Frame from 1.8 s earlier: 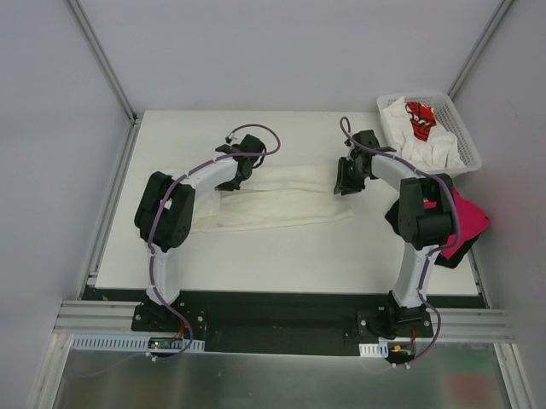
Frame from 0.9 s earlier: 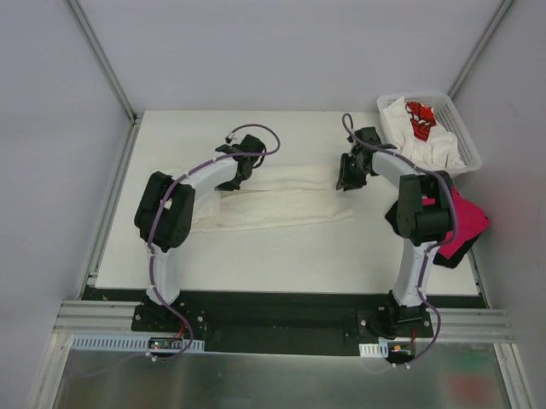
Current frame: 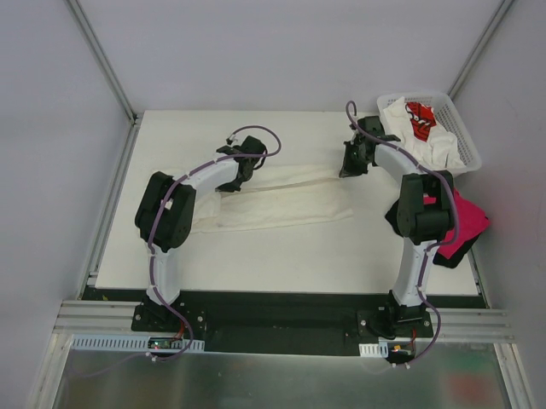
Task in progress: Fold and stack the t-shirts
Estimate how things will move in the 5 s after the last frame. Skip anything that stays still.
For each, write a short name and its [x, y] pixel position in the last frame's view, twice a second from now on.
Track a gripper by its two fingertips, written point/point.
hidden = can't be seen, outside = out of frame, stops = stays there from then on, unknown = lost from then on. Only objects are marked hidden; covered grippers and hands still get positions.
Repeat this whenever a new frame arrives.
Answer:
robot's left gripper: [216, 188]/[217, 188] [217, 189]/[217, 189] [217, 189]/[217, 189] [216, 188]/[219, 188] [214, 174]/[222, 176] [204, 180]/[215, 179] [190, 190]/[196, 185] [195, 200]/[200, 194] [188, 206]/[192, 200] [187, 195]/[190, 190] [187, 193]/[189, 188]
robot's right gripper: [342, 176]/[342, 176] [343, 187]/[343, 187] [345, 184]/[349, 185] [340, 159]/[344, 160] [320, 176]/[324, 177] [325, 179]/[329, 180] [328, 181]/[332, 183] [330, 175]/[333, 176] [330, 182]/[333, 184] [329, 188]/[332, 190] [325, 200]/[329, 202]

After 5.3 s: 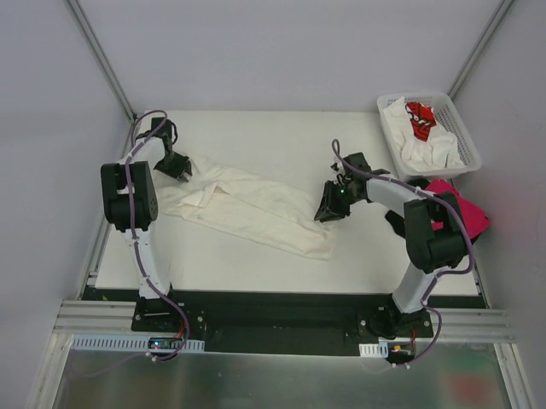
cream t-shirt: [242, 207] [239, 195] [240, 193] [241, 193] [242, 198] [242, 203] [241, 210] [241, 214] [241, 214] [240, 211] [238, 209]
robot's left gripper: [187, 179]/[190, 175] [194, 156]/[197, 152] [199, 155]/[202, 150] [199, 154]/[203, 150] [202, 156]/[206, 152] [205, 152]/[211, 147] [214, 154]/[220, 150] [213, 154]/[219, 151] [213, 154]/[219, 151] [211, 143]/[221, 138] [210, 167]/[221, 162]
robot's right gripper: [316, 218]/[320, 220] [310, 239]/[315, 240] [306, 190]/[311, 191] [316, 207]/[321, 208] [321, 225]/[323, 225] [318, 235]/[318, 235] [302, 247]/[302, 247] [302, 255]/[302, 255] [304, 253]/[307, 253] [319, 227]/[325, 228] [295, 177]/[300, 178]

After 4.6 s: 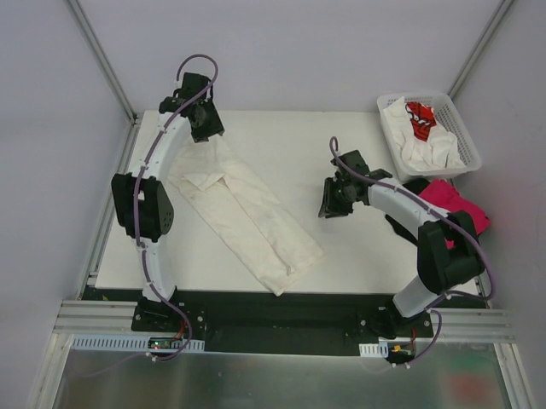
cream t-shirt: [239, 210] [238, 209] [237, 207] [236, 207] [236, 206] [237, 207] [272, 208] [289, 213] stops
robot's left gripper: [211, 139]/[222, 134] [208, 181]/[218, 175] [206, 195]/[214, 189] [206, 199]/[213, 192] [203, 200]/[211, 193] [200, 198]/[208, 192] [199, 198]/[207, 192] [198, 195]/[206, 189] [212, 177]/[221, 172] [223, 166]/[231, 162] [225, 162]/[233, 157]
robot's right gripper: [320, 215]/[325, 216] [283, 165]/[288, 165] [281, 174]/[284, 176] [261, 184]/[265, 185] [263, 185]/[264, 185] [265, 185]/[265, 185] [300, 186]/[300, 186] [325, 202]/[325, 202] [318, 162]/[321, 164] [314, 151]/[316, 153] [304, 150]/[306, 152]

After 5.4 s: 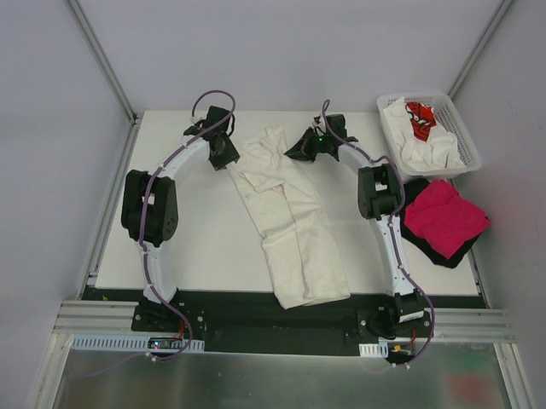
cream t-shirt: [289, 218] [289, 217] [288, 216] [288, 216] [289, 216] [301, 213] stops
robot's left gripper: [227, 166]/[235, 161] [225, 171]/[233, 167] [221, 169]/[229, 164] [214, 170]/[221, 164] [215, 175]/[222, 169] [213, 169]/[220, 163] [219, 167]/[227, 161] [236, 197]/[245, 192] [260, 220]/[269, 217] [256, 241]/[266, 239] [256, 266]/[269, 268]
robot's right gripper: [286, 156]/[286, 156] [294, 152]/[296, 155] [295, 151]/[297, 154] [287, 157]/[288, 157] [299, 154]/[299, 154] [328, 154]/[328, 154] [332, 149]/[333, 152] [333, 169]/[335, 172] [329, 212]/[333, 215] [336, 226]/[341, 229] [341, 239]/[347, 243]

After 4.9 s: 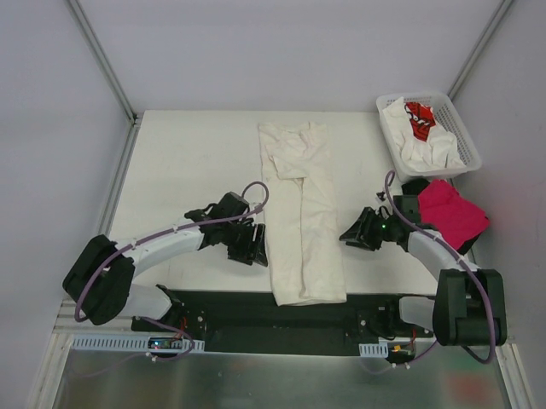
robot's left gripper: [255, 263]/[268, 264] [266, 268]/[279, 272] [269, 277]/[281, 282] [267, 284]/[280, 290] [275, 277]/[287, 284] [276, 273]/[288, 280] [270, 263]/[283, 269] [268, 267]/[281, 272] [266, 273]/[280, 277] [268, 277]/[281, 282] [273, 274]/[286, 279]
robot's right gripper: [340, 237]/[346, 241] [342, 243]/[348, 247] [340, 256]/[346, 260] [341, 268]/[347, 272] [342, 268]/[348, 273] [342, 269]/[347, 274] [340, 268]/[346, 273] [340, 267]/[346, 272] [340, 268]/[346, 273] [341, 269]/[346, 274] [341, 258]/[347, 263]

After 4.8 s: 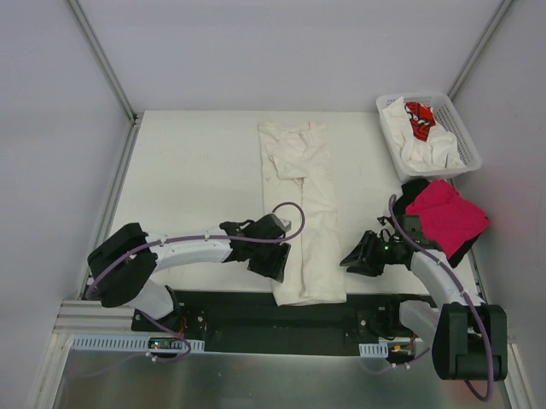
robot's left gripper: [270, 276]/[283, 280] [273, 274]/[286, 279] [267, 276]/[279, 282] [265, 277]/[278, 282] [268, 275]/[281, 281] [268, 275]/[281, 281] [273, 276]/[278, 278] [275, 276]/[278, 277] [275, 275]/[277, 276] [275, 264]/[276, 264] [269, 258]/[270, 258]
robot's right gripper: [341, 263]/[347, 268] [340, 262]/[346, 267] [339, 265]/[345, 271] [339, 265]/[345, 270] [336, 269]/[342, 274] [331, 268]/[337, 273] [333, 268]/[337, 272] [334, 269]/[336, 271] [335, 270]/[335, 270] [334, 262]/[334, 262] [333, 255]/[333, 255]

